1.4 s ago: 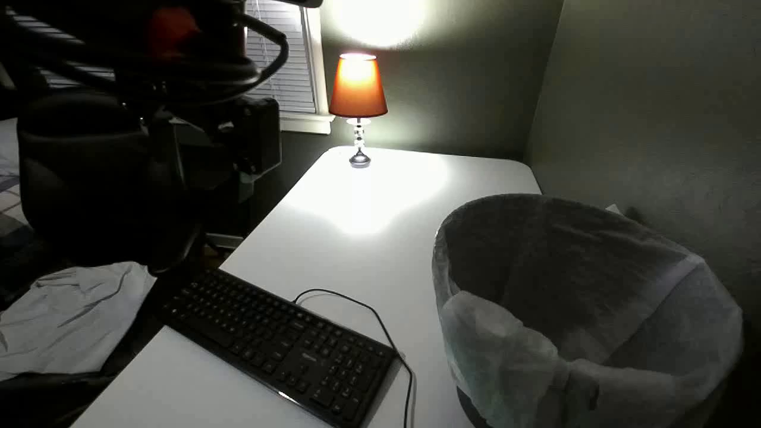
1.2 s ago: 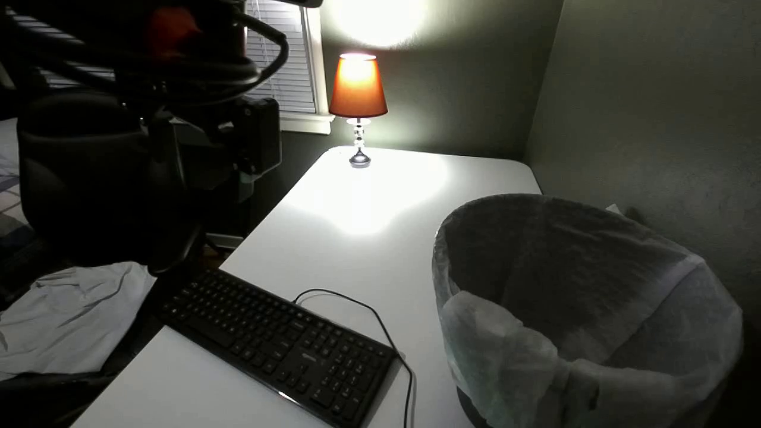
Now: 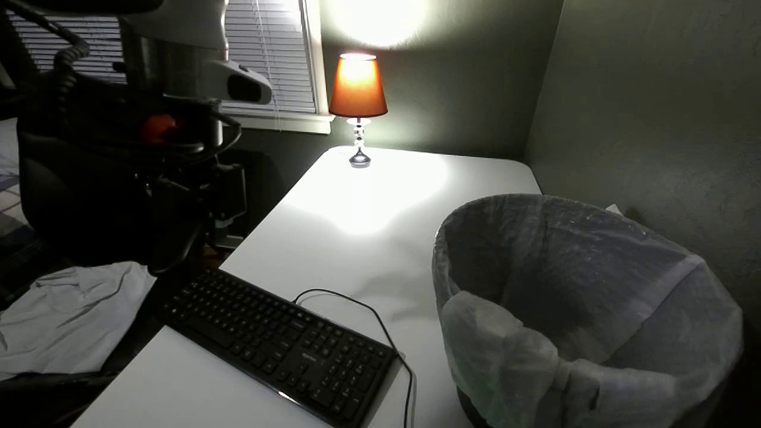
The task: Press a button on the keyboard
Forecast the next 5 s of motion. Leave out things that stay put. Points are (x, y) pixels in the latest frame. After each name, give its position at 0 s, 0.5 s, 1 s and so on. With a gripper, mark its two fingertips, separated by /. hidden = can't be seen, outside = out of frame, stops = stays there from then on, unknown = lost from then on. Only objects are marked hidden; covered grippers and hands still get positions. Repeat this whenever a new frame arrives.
gripper: (219, 240)/(168, 217) (216, 265)/(171, 247) (213, 276)/(172, 261) (209, 282)/(167, 269) (209, 283)/(167, 270) (211, 280)/(182, 271) (206, 280)/(199, 278) stops

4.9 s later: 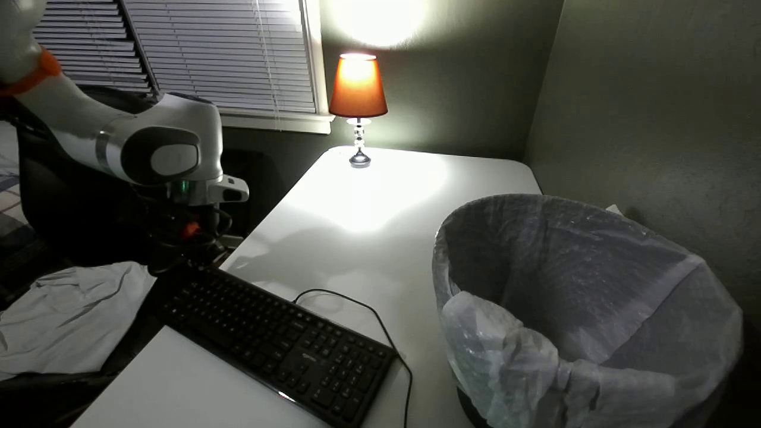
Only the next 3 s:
gripper: (201, 277)/(201, 277) (202, 277)/(201, 277) (202, 277)/(201, 277) (200, 272)/(200, 272) (202, 260)/(191, 256) (216, 246)/(188, 238) (214, 239)/(183, 231)

